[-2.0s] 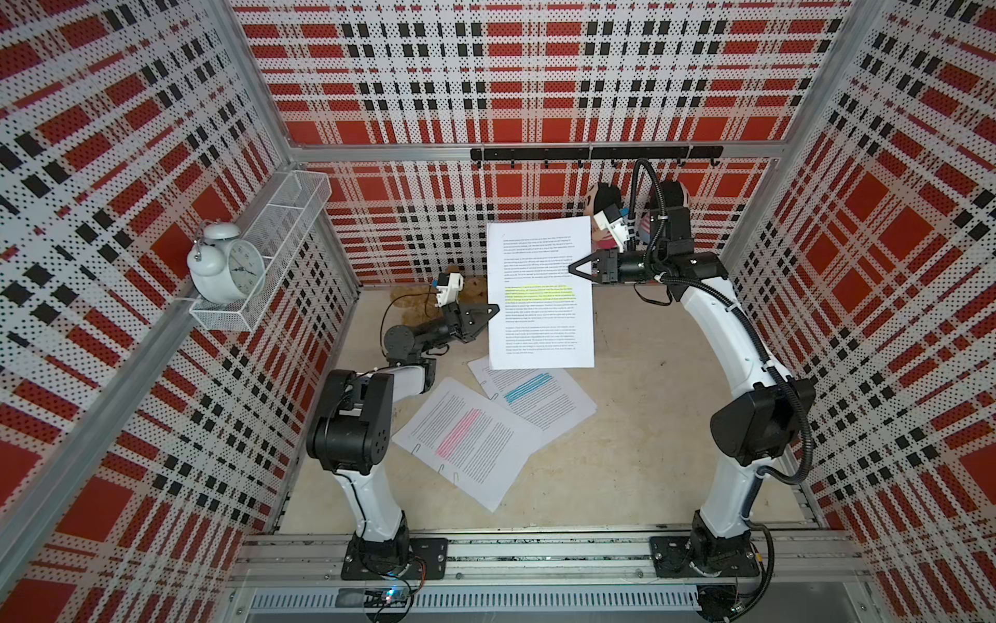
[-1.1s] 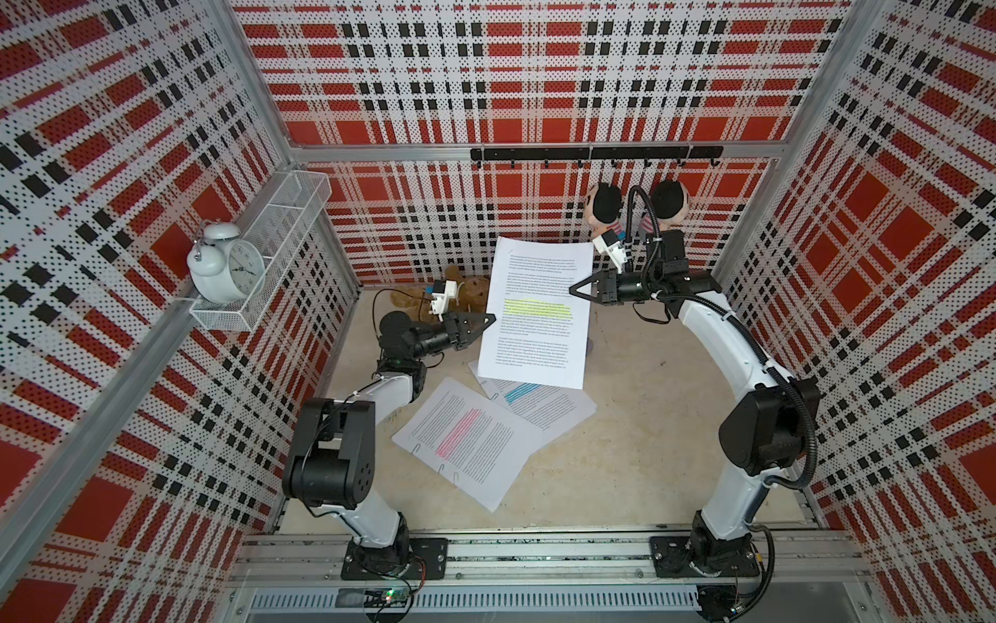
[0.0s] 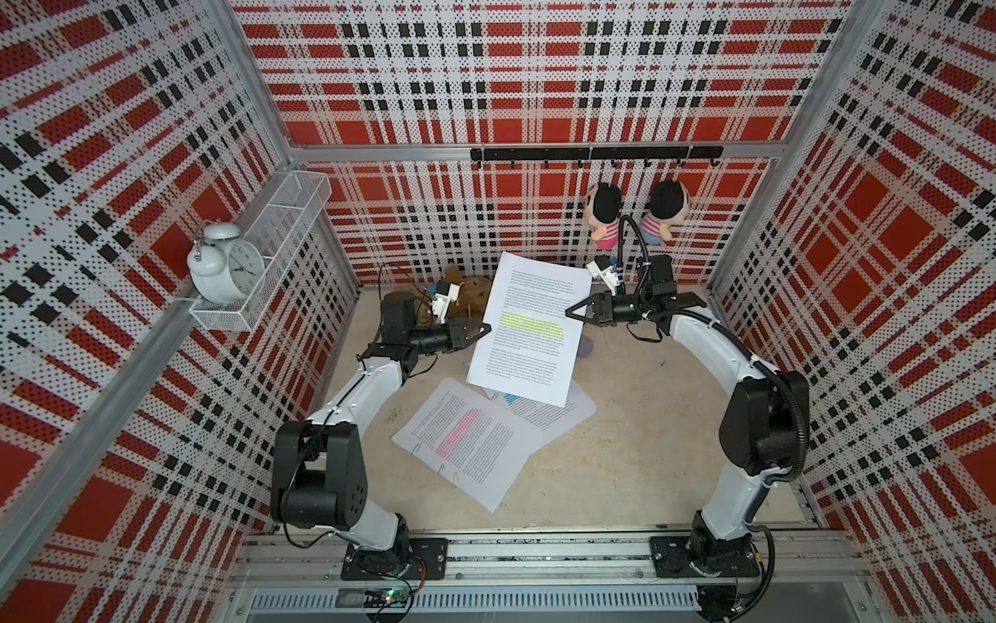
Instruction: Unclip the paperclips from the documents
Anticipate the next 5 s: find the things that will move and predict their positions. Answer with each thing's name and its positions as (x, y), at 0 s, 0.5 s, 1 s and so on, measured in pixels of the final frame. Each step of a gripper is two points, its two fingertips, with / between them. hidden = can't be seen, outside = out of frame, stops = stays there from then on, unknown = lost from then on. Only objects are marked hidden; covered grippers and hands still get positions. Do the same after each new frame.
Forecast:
yellow-highlighted document: (531, 329) (539, 335) (616, 324) (614, 333) (613, 343) (625, 349) (655, 351) stops
paperclip: (487, 329) (476, 337) (425, 351) (413, 374) (400, 398) (392, 414) (392, 414) (392, 414) hidden hidden hidden
robot's left gripper: (486, 328)/(486, 328) (481, 336)/(482, 336) (428, 349)/(428, 349) (416, 373)/(421, 368) (398, 368)/(415, 347) (434, 349)/(455, 328) (434, 359)/(457, 332) (432, 379)/(456, 352) (427, 454)/(448, 419) (433, 460)/(454, 425) (427, 481)/(449, 443)
robot's right gripper: (571, 311)/(571, 311) (570, 323)/(570, 323) (621, 315)/(621, 316) (592, 319)/(593, 319) (592, 319)/(592, 319) (654, 351)/(655, 352) (681, 336)/(708, 349) (581, 326)/(617, 325) (507, 360)/(535, 351) (498, 381)/(520, 372) (495, 388)/(514, 379)

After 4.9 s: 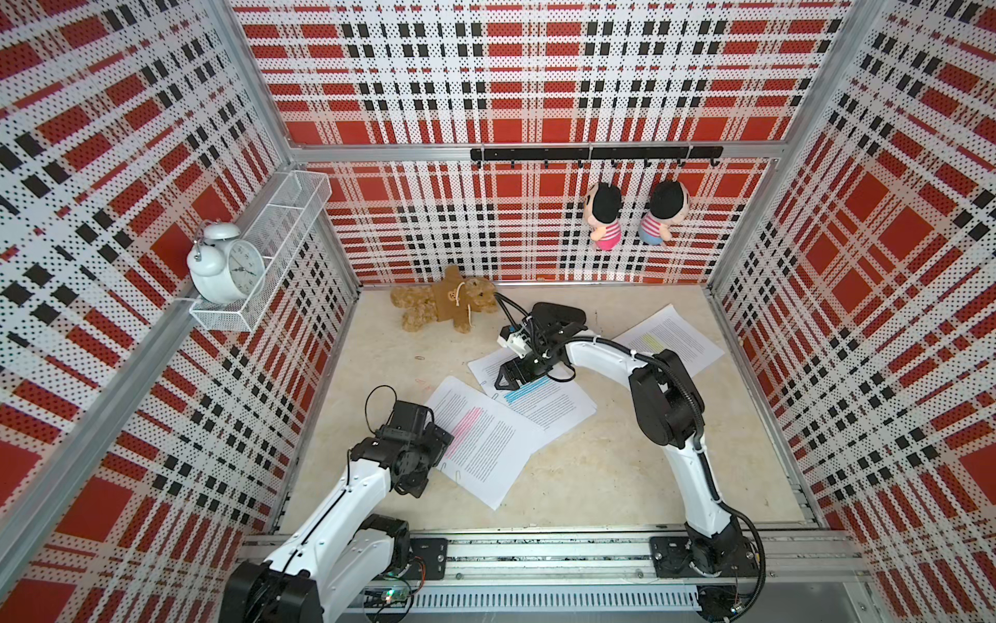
pink-highlighted document: (473, 438) (486, 421) (496, 410) (505, 405) (511, 401) (511, 370) (504, 329) (522, 303) (543, 293) (548, 297) (548, 301)
paperclip: (444, 461) (457, 445) (468, 431) hidden hidden hidden hidden hidden (511, 312) stops
paperclip: (459, 470) (471, 454) (479, 441) (488, 433) (496, 426) (500, 392) (487, 358) (495, 335) (508, 326) stops
robot's left gripper: (427, 479)/(449, 442) (449, 445)/(471, 415) (461, 419)/(475, 399) (471, 420)/(478, 409) (481, 404)/(481, 403) (494, 356)/(495, 355) (492, 321)/(493, 321) (504, 306)/(505, 307) (514, 300)/(515, 301) (518, 303)/(518, 303) (510, 303)/(510, 303)
robot's right gripper: (495, 387)/(515, 378) (493, 399)/(510, 390) (505, 392)/(520, 386) (513, 388)/(528, 384) (515, 390)/(531, 386) (538, 367)/(557, 362) (539, 356)/(556, 343) (550, 334)/(561, 311) (571, 297)/(572, 272) (572, 299)/(569, 277) (575, 292)/(574, 285)

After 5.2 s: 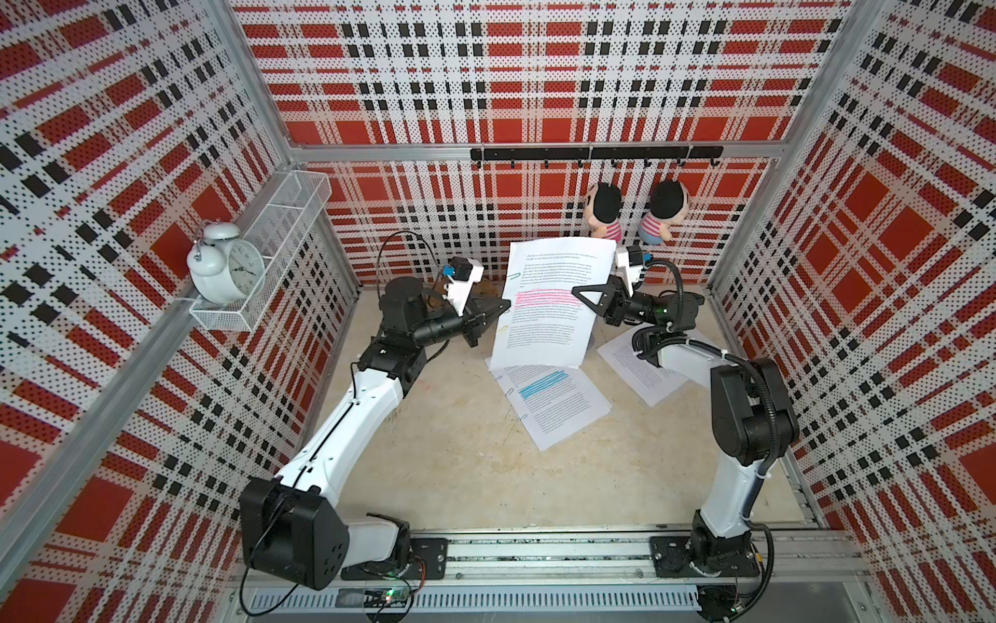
pink-highlighted document: (548, 302) (549, 302) (549, 304) (548, 310) (546, 319) (548, 324) (548, 327) (578, 317) (583, 313) (565, 330) (549, 339)
paperclip: (515, 276) (511, 278) (508, 279) (505, 284) (501, 294) (501, 302) (497, 307) (473, 293) (465, 326) (463, 381) (462, 390)
paperclip: (507, 313) (505, 311) (504, 312) (504, 319) (504, 328) (504, 334) (504, 339) (546, 323) (559, 317) (534, 335) (516, 347)
paperclip: (504, 326) (503, 324) (503, 326) (504, 333) (506, 342) (506, 348) (506, 353) (546, 337) (561, 330) (538, 350) (521, 362)
robot's left gripper: (510, 303)/(510, 304) (509, 290)/(513, 294) (511, 276)/(513, 279) (504, 278)/(505, 279) (500, 291)/(500, 292) (498, 299)/(499, 300) (494, 303)/(494, 303) (459, 282)/(459, 283) (474, 315)/(474, 314) (462, 384)/(463, 384) (441, 393)/(461, 377)
robot's right gripper: (574, 289)/(573, 288) (575, 287)/(575, 286) (573, 292)/(573, 291) (572, 294)/(572, 293) (571, 301)/(571, 300) (572, 305)/(572, 304) (572, 308)/(572, 307) (603, 295)/(603, 294) (592, 301)/(592, 301) (571, 312)/(572, 312) (553, 321)/(555, 321)

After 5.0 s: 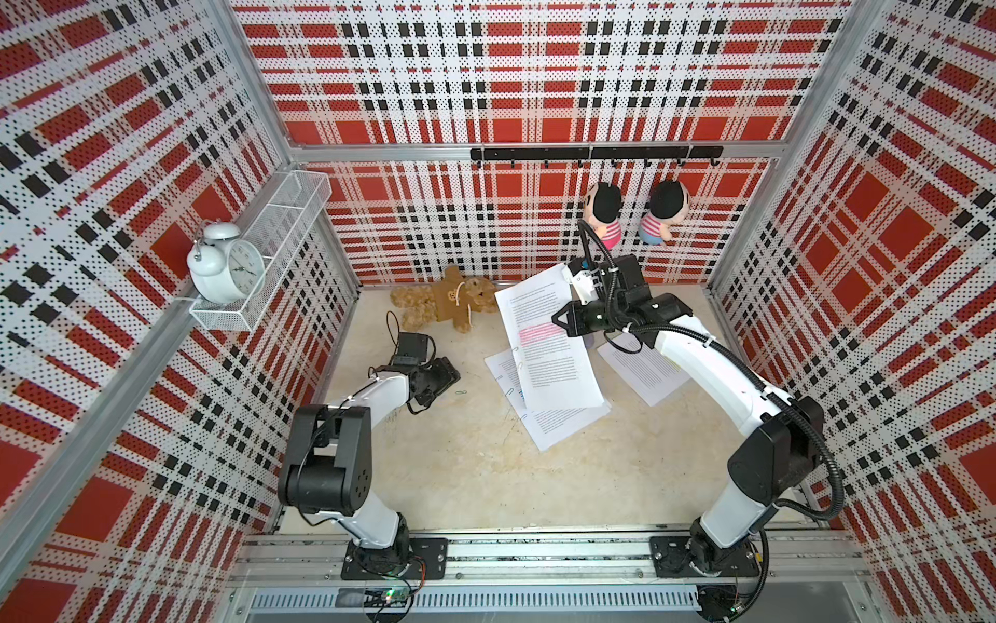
pink-highlighted document: (548, 340) (537, 322) (531, 303) (526, 297) (529, 298) (531, 300) (531, 309) (534, 318) (535, 325) stops
paperclip: (515, 347) (504, 336) (497, 316) (492, 311) (487, 312) (487, 315) (485, 317) (484, 321) stops
paperclip: (520, 363) (510, 350) (502, 330) (493, 326) (490, 327) (490, 331) (490, 339) (489, 345) stops
robot's left gripper: (441, 391)/(460, 375) (478, 319)/(491, 309) (496, 312)/(504, 305) (498, 308)/(499, 306) (490, 310)/(490, 309) (488, 315)/(488, 314) (486, 314)/(486, 314) (485, 319)/(485, 319) stops
robot's right gripper: (553, 319)/(554, 319) (538, 303)/(539, 303) (535, 286)/(535, 285) (534, 280)/(535, 280) (540, 277)/(541, 277) (542, 277)/(542, 277) (542, 283)/(543, 283) (552, 290)/(553, 290) (556, 297)/(557, 297) stops

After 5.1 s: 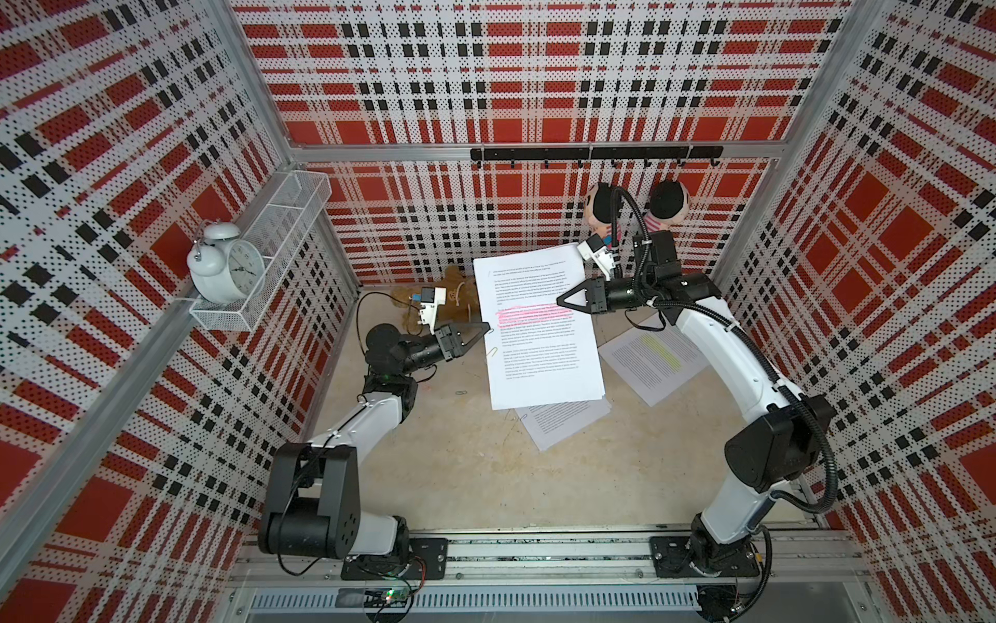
pink-highlighted document: (538, 327) (612, 292) (577, 300) (544, 309) (519, 308) (510, 306) (521, 287) (525, 288) (531, 287) (534, 299) (539, 302)
paperclip: (487, 327) (464, 328) (470, 365) (487, 394) stops
paperclip: (492, 352) hidden (544, 314) (515, 327) (486, 335) (478, 331) (479, 313) (481, 311) (484, 312) (484, 316) (490, 318)
robot's left gripper: (485, 326)/(485, 326) (459, 328)/(459, 328) (452, 368)/(456, 365) (433, 393)/(448, 381) (461, 313)/(470, 304) (481, 304)/(483, 300) (486, 307)/(486, 306) (488, 309)/(487, 308) (488, 310)/(488, 310) stops
robot's right gripper: (563, 298)/(563, 298) (621, 267)/(622, 267) (585, 282)/(586, 282) (553, 303)/(554, 303) (525, 292)/(526, 291) (516, 290)/(516, 290) (539, 268)/(540, 268) (549, 262)/(550, 262) (552, 262)/(552, 262) (559, 274)/(560, 275) (564, 278)/(564, 278)

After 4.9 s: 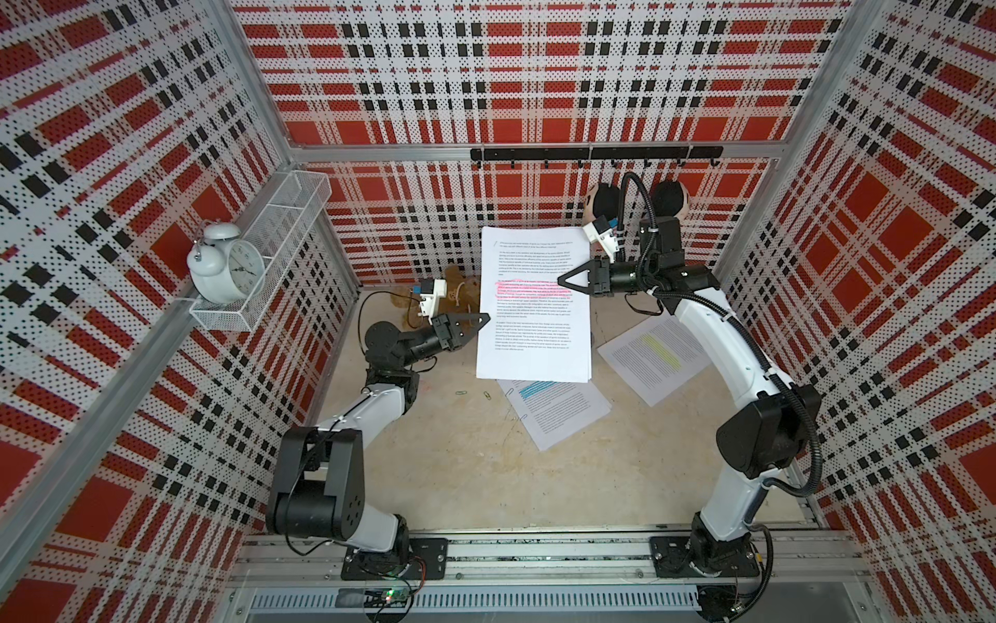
pink-highlighted document: (535, 304) (554, 294) (557, 297) (558, 304) (573, 296) (628, 269) (586, 314) (597, 349) (648, 370) (661, 376) (665, 380)
paperclip: (486, 319) (507, 315) (514, 321) (514, 326) (504, 333) (468, 363) (454, 394) (454, 394) (454, 394) hidden hidden
robot's left gripper: (486, 317)/(486, 317) (508, 315)/(508, 315) (515, 322)/(515, 322) (514, 328)/(515, 328) (508, 329)/(508, 329) (470, 362)/(471, 362) (440, 395)/(442, 393) (419, 396)/(435, 381) (452, 371)/(470, 357) (494, 385)/(513, 372) (508, 386)/(528, 372)
robot's right gripper: (563, 279)/(563, 279) (578, 270)/(578, 270) (578, 272)/(578, 272) (579, 279)/(579, 279) (578, 280)/(578, 281) (624, 264)/(625, 264) (589, 293)/(589, 293) (609, 328)/(609, 328) (658, 352)/(659, 352) (675, 344)/(708, 353) (625, 346)/(664, 344)

